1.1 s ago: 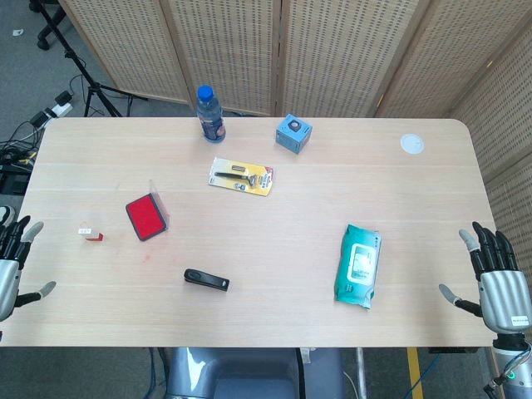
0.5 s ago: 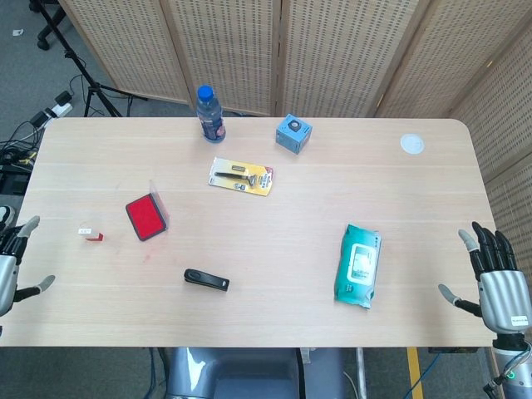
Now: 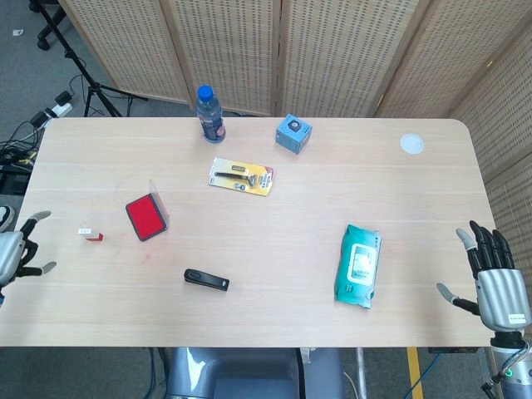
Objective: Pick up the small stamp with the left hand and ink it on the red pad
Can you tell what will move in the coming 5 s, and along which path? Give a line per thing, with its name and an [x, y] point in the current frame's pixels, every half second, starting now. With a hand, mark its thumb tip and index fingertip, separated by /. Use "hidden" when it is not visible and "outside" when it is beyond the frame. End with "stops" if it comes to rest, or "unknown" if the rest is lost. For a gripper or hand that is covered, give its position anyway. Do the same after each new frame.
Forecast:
small white and red stamp: [91, 234] [91, 234] [91, 234] [91, 234] [91, 234] [90, 234] [95, 227] [124, 212] [134, 211] [137, 215] [138, 216]
left robot hand: [55, 263]/[50, 213] [61, 235]/[65, 220] [75, 238]/[77, 224] [82, 237]/[85, 224] [84, 238]/[88, 226] [84, 234]/[88, 226] [89, 225]/[94, 219] [116, 213]/[122, 205] [126, 212]/[132, 205] [130, 215]/[135, 207] [130, 216]/[136, 209]

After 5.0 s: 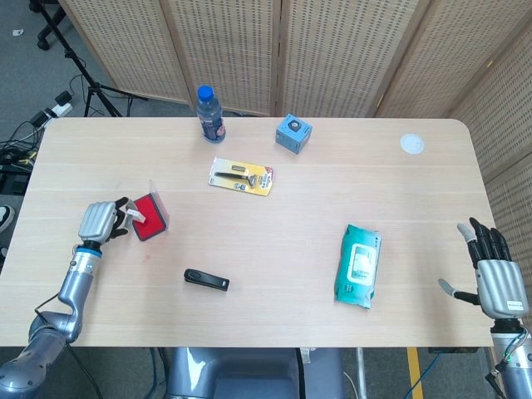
small white and red stamp: [138, 216] [137, 218] [137, 218] [139, 218] [129, 205] [107, 212] [106, 225] [108, 230] stops
left robot hand: [130, 216]/[136, 209] [130, 218]/[135, 210] [130, 219]/[136, 211] [132, 219]/[138, 211] [121, 205]/[128, 199] [98, 212]/[106, 206] [97, 224]/[105, 218] [100, 229]/[108, 222] stops

